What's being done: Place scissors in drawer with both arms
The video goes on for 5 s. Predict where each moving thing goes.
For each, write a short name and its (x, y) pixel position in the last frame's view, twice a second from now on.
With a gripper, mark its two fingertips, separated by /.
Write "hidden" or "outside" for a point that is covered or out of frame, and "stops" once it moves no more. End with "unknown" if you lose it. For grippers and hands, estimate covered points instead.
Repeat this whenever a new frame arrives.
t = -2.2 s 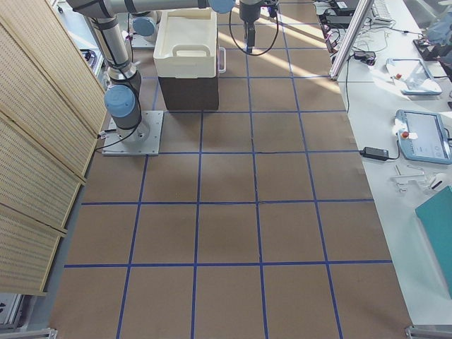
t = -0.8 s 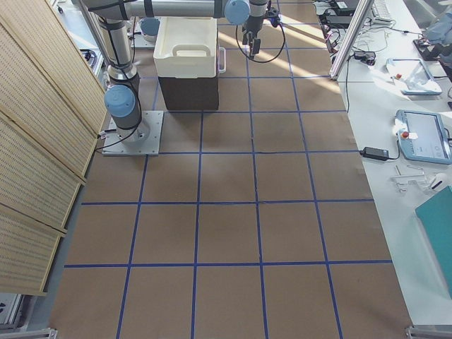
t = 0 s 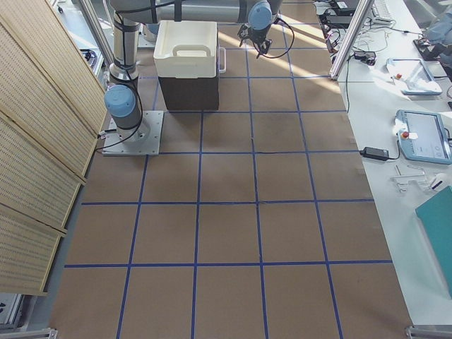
wooden drawer with white handle: (201, 64) (201, 64) (201, 64) (201, 64) (202, 64) (204, 64) (209, 64) (217, 64) (224, 64) (230, 65) (233, 65)
robot's left gripper: outside outside outside/(254, 0) (270, 4)/(258, 7) (272, 9)/(260, 11) (272, 10)/(261, 12) (273, 12)/(261, 14) (271, 14)/(263, 15) (269, 14)/(268, 14) (271, 12)/(270, 12) (273, 10)/(272, 10)
robot's right gripper: (241, 47)/(256, 58) (229, 53)/(244, 62) (226, 54)/(241, 61) (223, 60)/(238, 65) (223, 61)/(237, 67) (225, 63)/(236, 67) (230, 62)/(241, 66) (240, 62)/(251, 65) (246, 64)/(257, 66) (252, 65)/(264, 66) (256, 66)/(267, 67)

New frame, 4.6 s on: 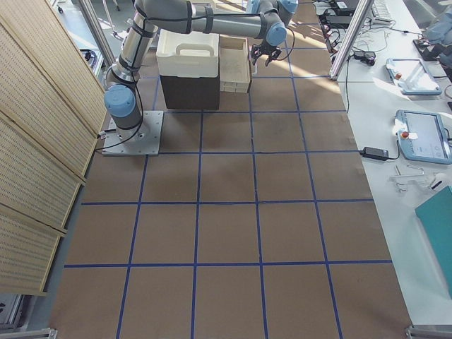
orange-handled scissors: hidden hidden hidden hidden hidden hidden (251, 35) (246, 42) (241, 48) (237, 54) (233, 58)
robot's left gripper: (272, 11)/(271, 12) (274, 9)/(272, 10) (273, 9)/(272, 10) (272, 12)/(271, 12) (271, 15)/(269, 15) (264, 22)/(263, 22) (253, 35)/(252, 35) (243, 47)/(242, 47) (242, 54)/(240, 54) (240, 56)/(238, 56) (245, 51)/(234, 52)
robot's right gripper: (254, 65)/(265, 66) (257, 66)/(268, 67) (259, 65)/(270, 66) (262, 61)/(276, 62) (268, 46)/(287, 49) (257, 43)/(273, 52) (249, 36)/(254, 49) (241, 34)/(241, 48) (239, 30)/(238, 44) stops

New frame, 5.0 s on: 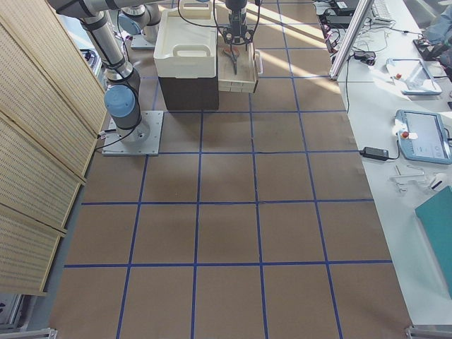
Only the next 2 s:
robot's left gripper: (245, 50)/(233, 51) (249, 31)/(232, 36) (251, 5)/(242, 14) outside outside

